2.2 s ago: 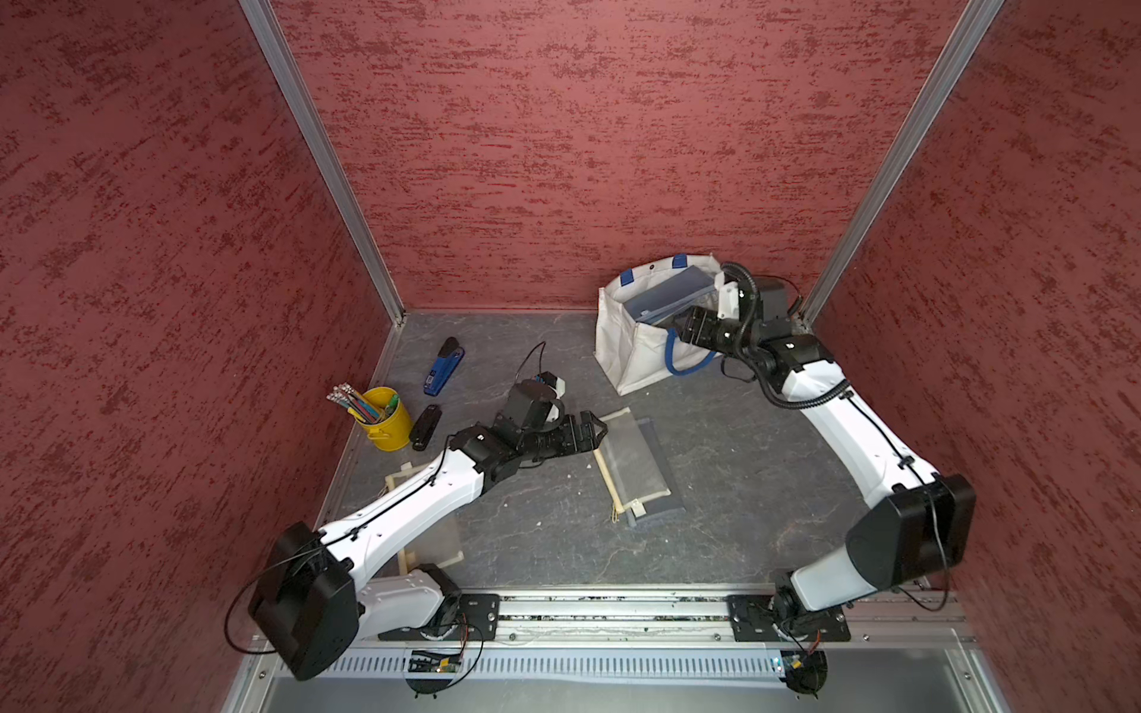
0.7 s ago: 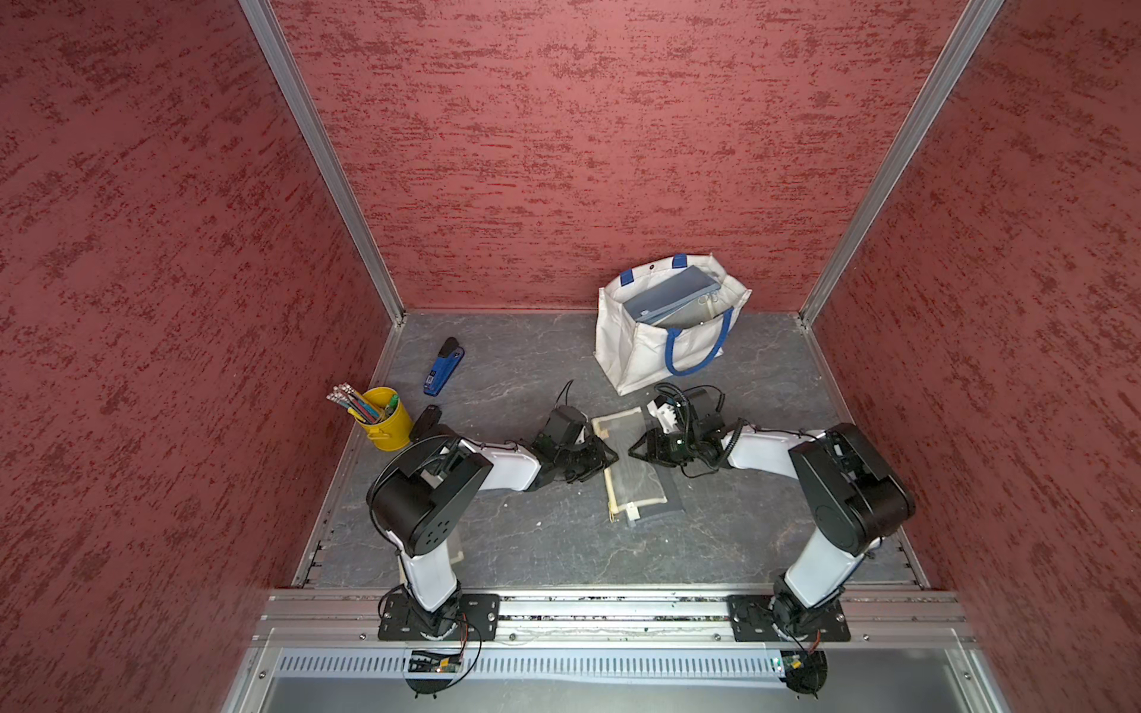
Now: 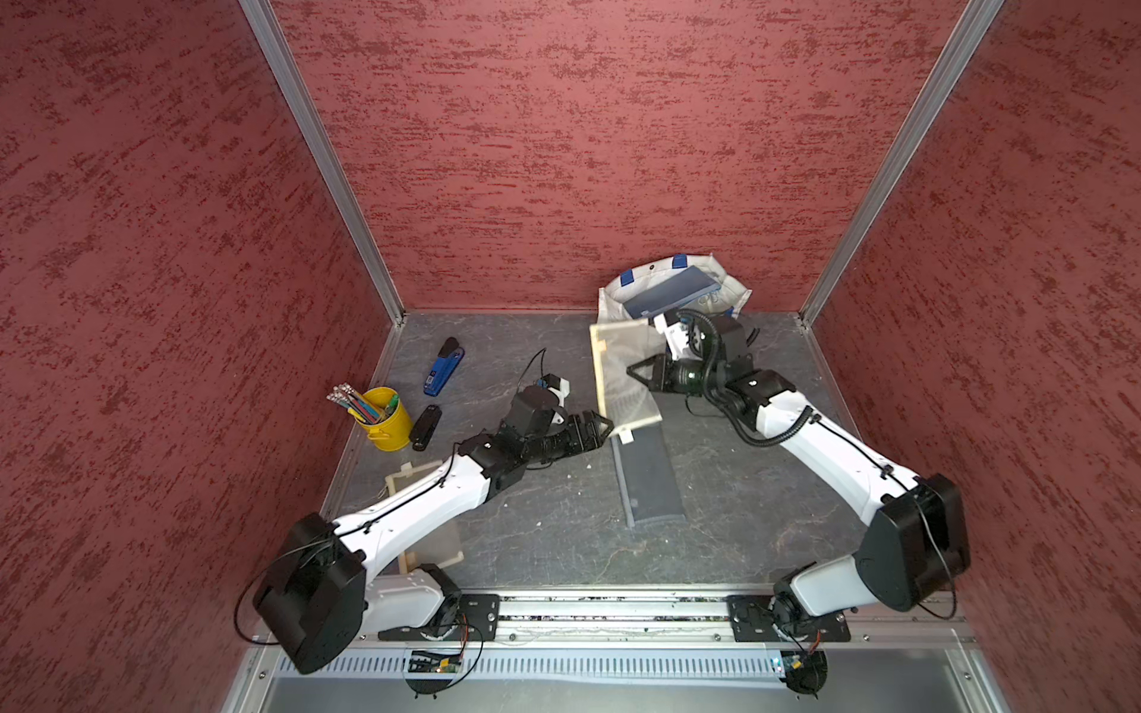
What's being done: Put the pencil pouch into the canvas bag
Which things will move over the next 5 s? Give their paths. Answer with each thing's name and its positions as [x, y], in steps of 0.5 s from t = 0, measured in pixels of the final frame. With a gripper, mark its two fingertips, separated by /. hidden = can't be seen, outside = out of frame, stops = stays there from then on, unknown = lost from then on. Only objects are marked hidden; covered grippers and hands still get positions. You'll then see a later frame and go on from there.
beige-trimmed mesh pouch: [626, 376] [661, 271] [664, 284] [666, 297] [670, 299] [673, 298] [674, 298] [674, 298] [674, 298] [674, 298] hidden
grey mesh pouch: [647, 472] [647, 472] [647, 472] [647, 472] [647, 472] [647, 472] [650, 472] [654, 471] [659, 448] [667, 391] [671, 343]
robot's left gripper: [581, 436]/[612, 426] [567, 431]/[607, 428] [559, 430]/[600, 428] [556, 430]/[596, 427] [549, 431]/[589, 428] [571, 443]/[609, 436] [603, 465]/[635, 455] [622, 463]/[640, 455] [630, 461]/[631, 461] [606, 435]/[636, 425] [572, 410]/[612, 406]
robot's right gripper: [627, 371]/[627, 371] [667, 265]/[667, 265] [694, 271]/[694, 271] [679, 292]/[683, 299] [688, 268]/[703, 292] [687, 355]/[713, 365] [659, 446]/[677, 455] [650, 453]/[664, 461] [651, 457]/[656, 461] [662, 395]/[662, 395] [680, 279]/[680, 279]

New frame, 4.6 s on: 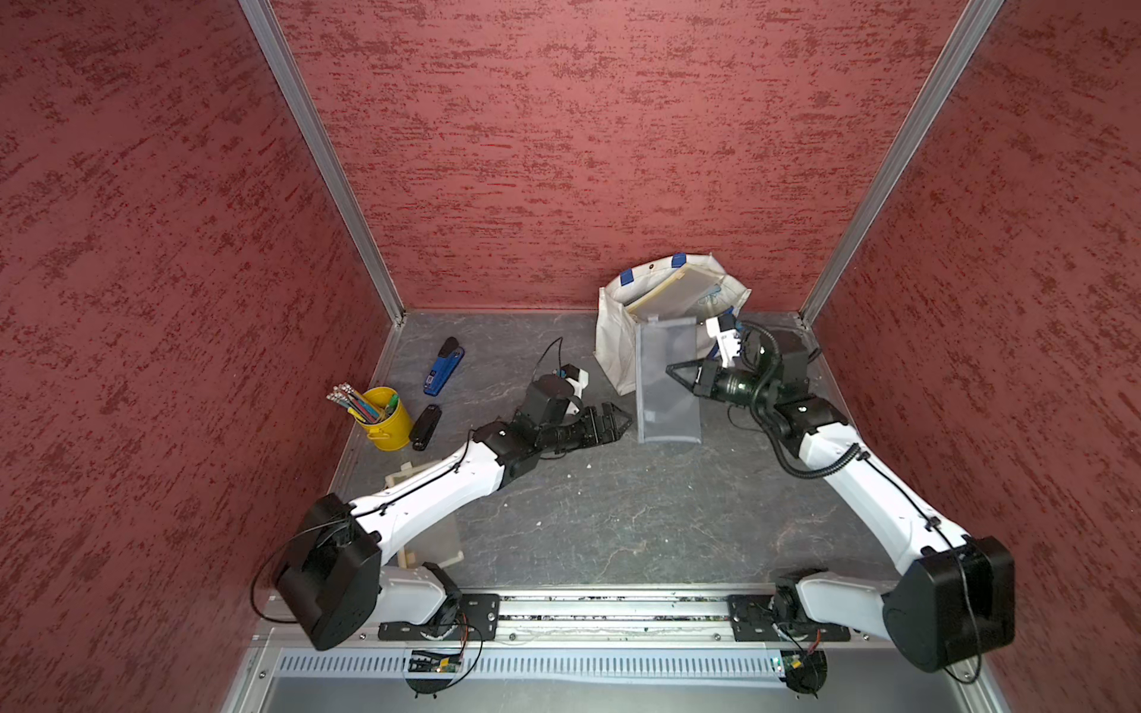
grey mesh pouch: [669, 380] [672, 333] [675, 287] [670, 295] stops
beige-trimmed mesh pouch: [424, 517] [424, 517] [424, 517] [424, 517] [424, 517] [424, 517] [424, 517] [417, 515] [413, 511] [421, 506] [478, 499]
robot's left gripper: [597, 429]/[631, 420] [570, 408]/[610, 405] [561, 398]/[600, 395] [557, 400]/[596, 396] [546, 402]/[585, 393] [508, 439]/[546, 419] [476, 514]/[510, 480] [450, 531]/[474, 487] [434, 500]/[462, 459] [431, 511]/[453, 469] [488, 497]/[514, 461]
robot's right gripper: [666, 370]/[666, 370] [684, 268]/[684, 269] [691, 257]/[691, 257] [682, 294]/[683, 294] [678, 274]/[694, 294] [681, 280]/[706, 293] [651, 364]/[674, 364] [623, 423]/[646, 414] [618, 419]/[642, 410] [616, 414]/[642, 405] [620, 411]/[648, 402]

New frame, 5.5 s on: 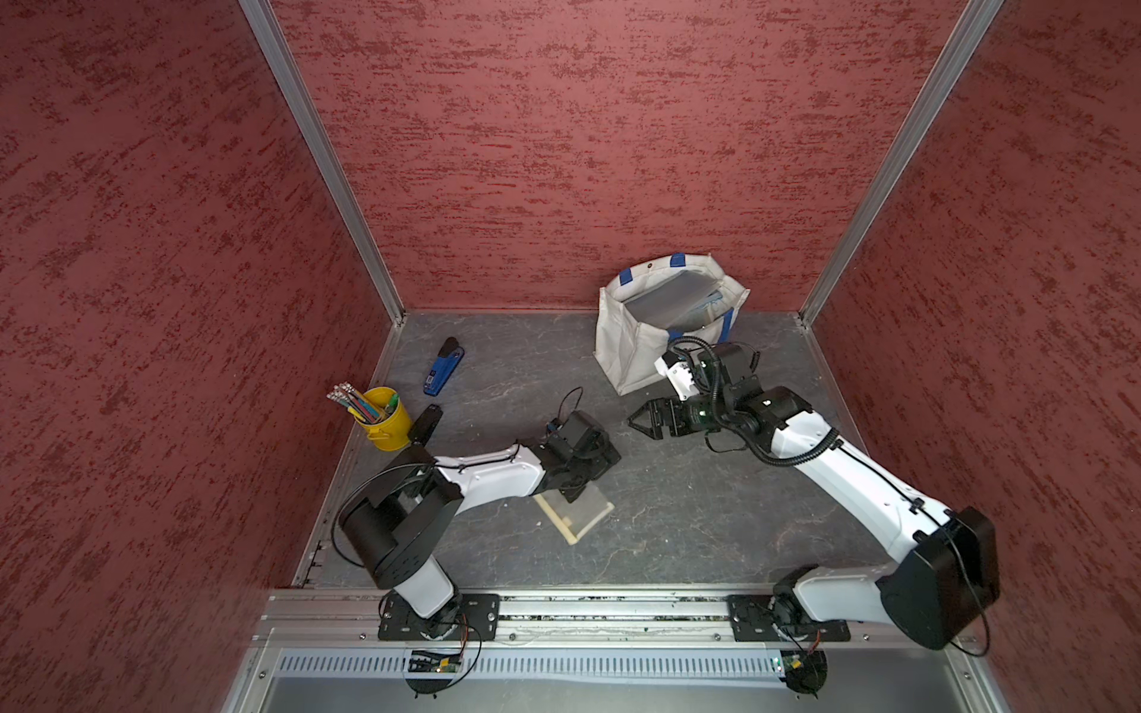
beige-trimmed mesh pouch: [567, 490] [574, 488] [574, 488] [584, 474] [593, 460] [605, 439] [627, 389] [648, 338] [665, 298] stops
robot's left gripper: [584, 484]/[616, 456] [562, 479]/[597, 453] [530, 508]/[558, 483] [558, 477]/[577, 458] [566, 467]/[575, 458] [554, 439]/[575, 425] [554, 398]/[592, 387] [575, 389]/[615, 387] [567, 382]/[606, 380] stops
robot's right gripper: [630, 422]/[660, 416] [625, 451]/[653, 450] [605, 457]/[628, 460] [586, 455]/[605, 458] [589, 461]/[600, 464] [594, 424]/[594, 424] [647, 246]/[648, 246] [682, 249]/[682, 250] [673, 287]/[673, 287] [664, 286]/[675, 296] [678, 271]/[700, 281]

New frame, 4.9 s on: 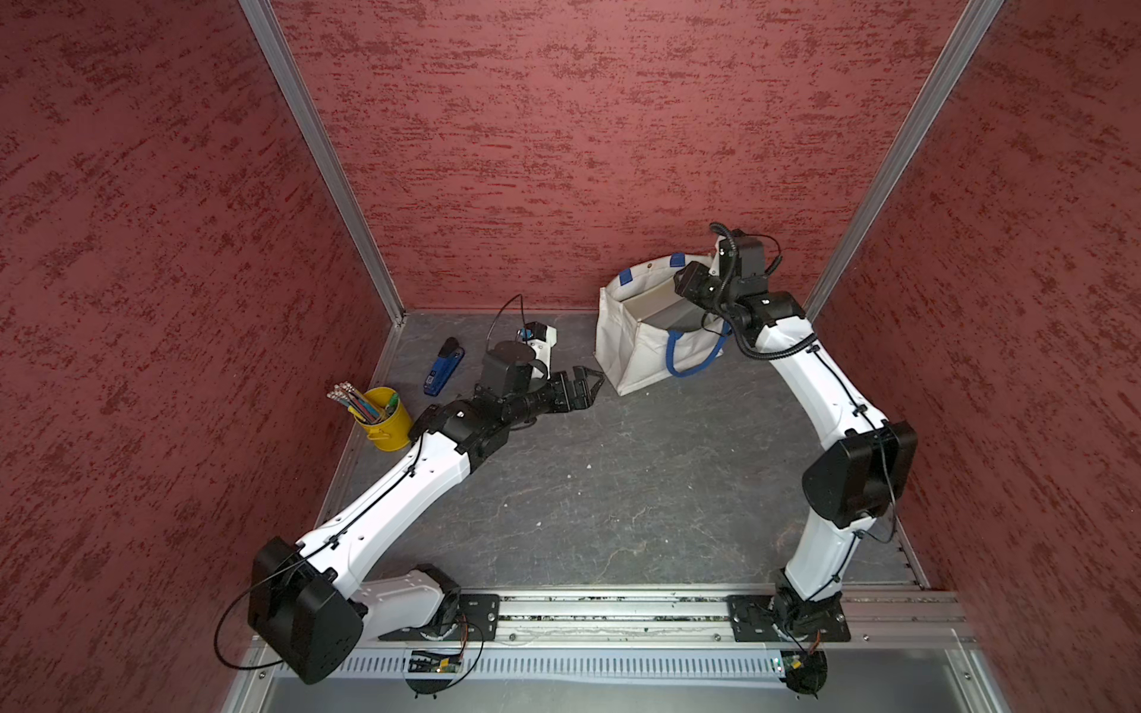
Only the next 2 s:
robot's left gripper: [564, 381]/[602, 377] [508, 389]/[550, 381] [443, 426]/[487, 412] [436, 423]/[478, 415] [446, 399]/[487, 396]
robot's right gripper: [677, 275]/[695, 286] [690, 319]/[732, 325] [750, 400]/[793, 417] [745, 403]/[788, 411] [748, 397]/[791, 405]

